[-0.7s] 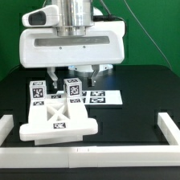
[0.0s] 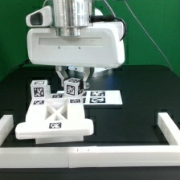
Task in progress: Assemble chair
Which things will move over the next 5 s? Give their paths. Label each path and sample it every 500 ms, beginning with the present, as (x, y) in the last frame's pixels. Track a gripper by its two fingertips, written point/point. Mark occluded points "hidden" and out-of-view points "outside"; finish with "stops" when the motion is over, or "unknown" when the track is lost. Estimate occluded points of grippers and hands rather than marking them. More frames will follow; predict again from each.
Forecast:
white chair assembly: (57, 115) (55, 114) (54, 113) (54, 113) (53, 113) (53, 113) (57, 113) (57, 112) (58, 112) (60, 112) (64, 111)
white tagged cube nut: (74, 87) (75, 87) (75, 88) (75, 88) (75, 88) (75, 88) (78, 88) (79, 88) (80, 88) (82, 88) (86, 88)
white tagged cube nut: (39, 89) (42, 88) (42, 87) (42, 87) (42, 87) (42, 87) (46, 86) (48, 86) (49, 86) (51, 85) (57, 84)
gripper: (69, 87)/(81, 88) (74, 87)/(81, 89) (76, 87)/(79, 89) (75, 86)/(78, 90) (70, 87)/(92, 90) (64, 88)/(95, 88) (71, 89)/(89, 89) (75, 88)/(87, 89) (80, 88)/(85, 90) (84, 88)/(84, 91) (91, 88)/(85, 92)

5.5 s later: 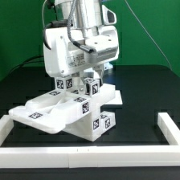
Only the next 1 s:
gripper: (95, 88)/(86, 92) (100, 86)/(82, 94) (115, 52)/(98, 56)

